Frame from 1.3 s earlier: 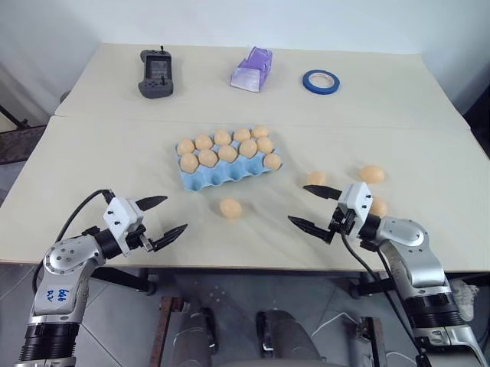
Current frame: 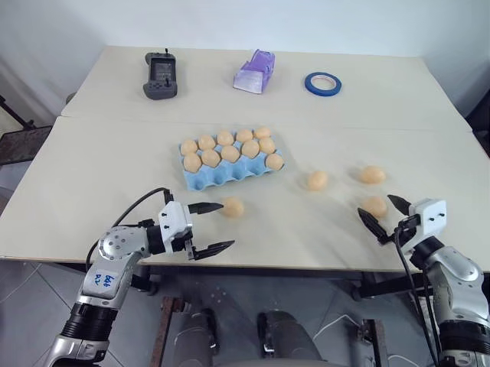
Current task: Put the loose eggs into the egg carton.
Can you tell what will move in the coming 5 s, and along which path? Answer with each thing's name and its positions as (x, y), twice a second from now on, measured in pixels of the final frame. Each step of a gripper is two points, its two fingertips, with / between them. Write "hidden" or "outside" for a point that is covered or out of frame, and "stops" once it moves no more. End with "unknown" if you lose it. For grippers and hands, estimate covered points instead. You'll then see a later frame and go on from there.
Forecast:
brown egg: (374, 207) (327, 188) (269, 163) (257, 165) (254, 166) (252, 165) (254, 165) (249, 165) (250, 166) (253, 166) (256, 166)
brown egg: (372, 175) (372, 175) (372, 175) (372, 174) (371, 174) (369, 173) (369, 173) (340, 159) (260, 156) (239, 162) (236, 170)
left gripper: (224, 206)/(235, 241) (201, 202)/(216, 233) (175, 196)/(196, 222) (171, 199)/(194, 223) (201, 193)/(221, 222) (222, 195)/(238, 226) (219, 199)/(234, 232) (198, 192)/(219, 221) (161, 195)/(188, 215) (169, 196)/(195, 219) (189, 196)/(212, 223)
right gripper: (387, 195)/(358, 208) (334, 179)/(310, 192) (275, 155)/(256, 167) (263, 145)/(242, 163) (344, 169)/(314, 185) (390, 186)/(354, 195) (380, 167)/(351, 177) (340, 148)/(323, 158) (260, 145)/(244, 158) (265, 156)/(246, 174) (292, 169)/(271, 194)

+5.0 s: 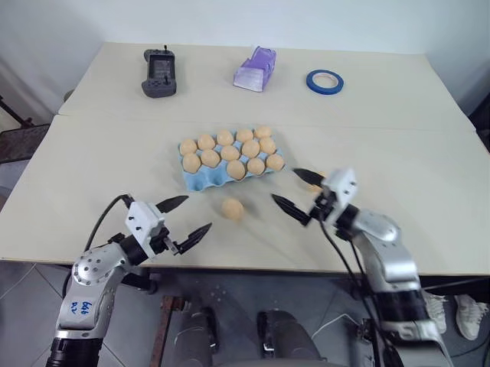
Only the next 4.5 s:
brown egg: (318, 181) (313, 180) (316, 181) (273, 166) (227, 169) (213, 176) (215, 176) (219, 175) (220, 174) (224, 174)
brown egg: (233, 209) (229, 209) (231, 209) (228, 209) (227, 209) (230, 209) (232, 209) (235, 209) (241, 208) (204, 171)
left gripper: (189, 196)/(212, 223) (218, 203)/(233, 235) (213, 205)/(230, 236) (182, 203)/(205, 228) (163, 203)/(190, 224) (164, 205)/(189, 227) (187, 200)/(208, 226) (220, 194)/(237, 222) (243, 196)/(254, 213) (204, 161)/(219, 175)
right gripper: (292, 169)/(271, 194) (346, 186)/(318, 202) (325, 172)/(301, 186) (270, 154)/(254, 169) (225, 149)/(208, 171) (256, 167)/(239, 196) (304, 191)/(289, 225) (318, 202)/(302, 236) (314, 200)/(297, 233) (300, 193)/(286, 226)

